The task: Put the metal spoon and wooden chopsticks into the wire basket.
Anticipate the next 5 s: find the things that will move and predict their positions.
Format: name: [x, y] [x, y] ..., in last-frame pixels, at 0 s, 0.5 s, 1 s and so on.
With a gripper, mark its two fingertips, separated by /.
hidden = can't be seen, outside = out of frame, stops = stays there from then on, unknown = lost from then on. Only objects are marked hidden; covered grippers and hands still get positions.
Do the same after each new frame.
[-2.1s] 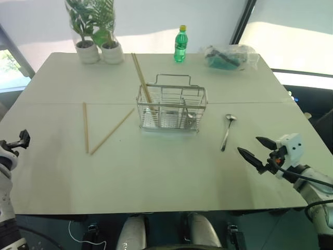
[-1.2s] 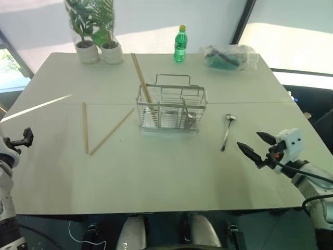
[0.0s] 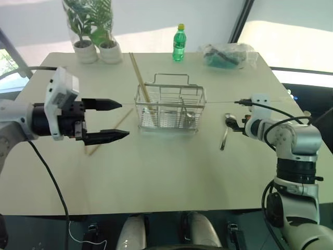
metal spoon: [227, 131] [225, 129] [227, 128] [219, 102] [194, 66] [189, 79] [189, 101] [192, 100] [196, 101] stops
left gripper: [130, 133]/[122, 106] [132, 133]/[126, 105] [133, 133]/[126, 105] [133, 127]/[125, 99] [132, 119]/[123, 92] [131, 114]/[120, 88] [115, 100]/[99, 79] [84, 79]/[58, 70] [81, 104]/[55, 101] [92, 113]/[70, 112] [85, 116]/[75, 116]
right gripper: [226, 121]/[248, 116] [222, 122]/[238, 119] [226, 122]/[233, 120] [217, 95]/[221, 94] [190, 58]/[195, 57] [185, 57]/[197, 54] [188, 79]/[204, 65] [191, 122]/[194, 95] [189, 139]/[191, 112] [188, 142]/[191, 116] [190, 140]/[194, 114]

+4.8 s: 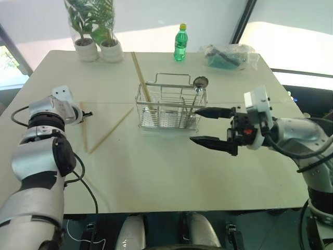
wooden chopstick: [84, 127] [83, 127] [92, 47] [126, 28] [150, 52] [156, 73] [158, 76] stops
wooden chopstick: [111, 130] [121, 133] [126, 133] stops
left gripper: [88, 116]/[74, 115] [80, 116]/[77, 116] [88, 34]/[85, 34] [125, 12]/[121, 11] [152, 41]/[148, 40] [161, 55]/[143, 52] [124, 18]/[99, 19] [91, 61]/[63, 58] [101, 92]/[75, 87] [123, 101]/[99, 97] [134, 114]/[114, 109]
right gripper: [189, 138]/[194, 112] [191, 143]/[195, 116] [193, 141]/[198, 115] [195, 139]/[201, 114] [198, 134]/[206, 111] [200, 126]/[210, 103] [197, 123]/[207, 101] [194, 125]/[202, 102] [192, 124]/[201, 101] stops

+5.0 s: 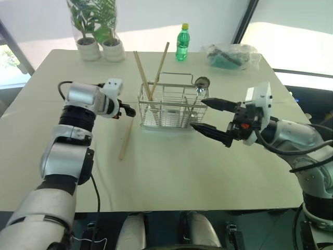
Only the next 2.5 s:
wooden chopstick: [128, 132] [128, 132] [128, 132] [125, 91] [122, 50] [135, 28]
left gripper: [134, 114]/[114, 109] [136, 115]/[117, 110] [135, 118]/[128, 116] [127, 76]/[121, 75] [120, 34]/[115, 33] [130, 1]/[125, 0]

